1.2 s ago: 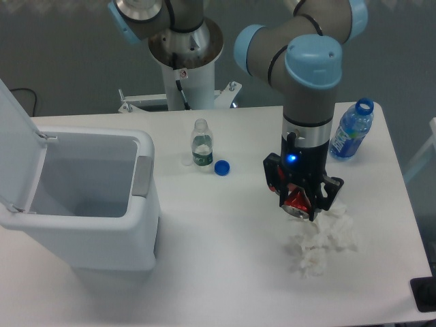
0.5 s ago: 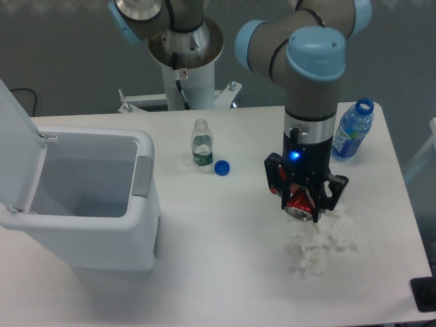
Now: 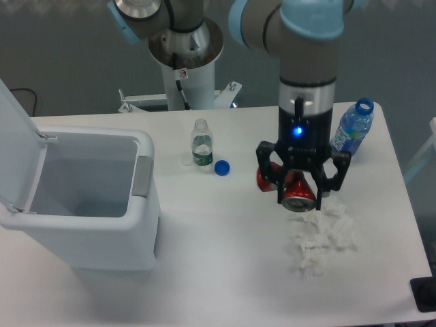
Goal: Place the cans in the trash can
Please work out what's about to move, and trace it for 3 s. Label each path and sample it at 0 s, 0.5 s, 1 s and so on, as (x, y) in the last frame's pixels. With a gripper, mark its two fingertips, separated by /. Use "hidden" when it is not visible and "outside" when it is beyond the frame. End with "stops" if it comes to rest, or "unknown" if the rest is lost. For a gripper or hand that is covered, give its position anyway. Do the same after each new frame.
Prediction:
crushed red can: (287, 186) (227, 174) (159, 161) (117, 155) (97, 165) (92, 197) (104, 215)
gripper: (319, 206)/(285, 200) (258, 194)/(219, 190) (192, 184)/(152, 176) (144, 178)/(107, 167) (122, 186)/(87, 174) (114, 193)/(78, 179) (106, 192)/(71, 178)

